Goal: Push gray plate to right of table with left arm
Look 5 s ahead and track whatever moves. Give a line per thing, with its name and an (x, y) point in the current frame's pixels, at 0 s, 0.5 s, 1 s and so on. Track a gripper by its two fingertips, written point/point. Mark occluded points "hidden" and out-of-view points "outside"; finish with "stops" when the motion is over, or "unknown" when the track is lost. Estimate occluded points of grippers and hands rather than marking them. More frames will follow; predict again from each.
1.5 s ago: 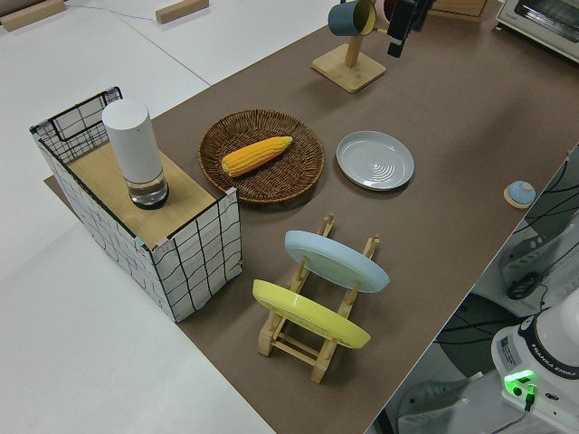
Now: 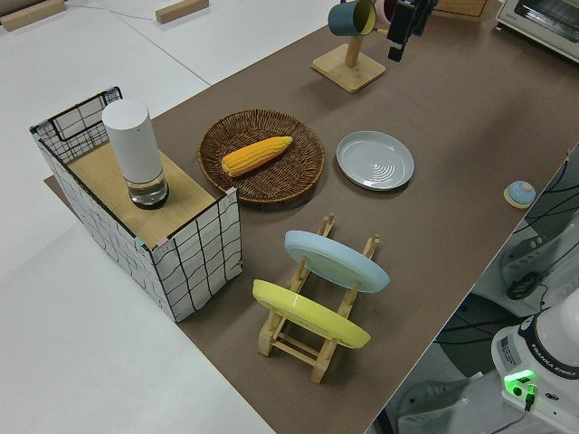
gray plate: (375, 161) (375, 161) (375, 161) (375, 161) (375, 161) (375, 161) (376, 160) (378, 156) (397, 143) (414, 131) (431, 118)
black robot gripper: (394, 60)/(418, 34) (384, 101)/(405, 75) (373, 143)/(393, 117) (367, 163)/(384, 139) (361, 183)/(375, 161) (359, 189)/(368, 175) (361, 186)/(365, 180) (364, 181)/(367, 176) (382, 167)/(385, 163) (401, 154)/(404, 150) (421, 142)/(424, 137)

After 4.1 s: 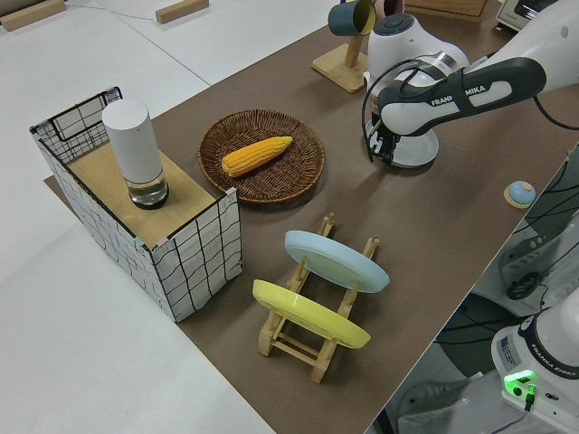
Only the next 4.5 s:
gray plate: (402, 140) (419, 127) (436, 115) (456, 101) (467, 94) (474, 88) stops
black robot gripper: (387, 164)/(390, 159) (407, 151)/(409, 146) (426, 138)/(429, 134) (449, 124)/(452, 120) (460, 117)/(465, 110) (467, 112)/(474, 103) (465, 113)/(476, 97) (462, 113)/(477, 91) (426, 105)/(445, 82) (387, 97)/(412, 74)

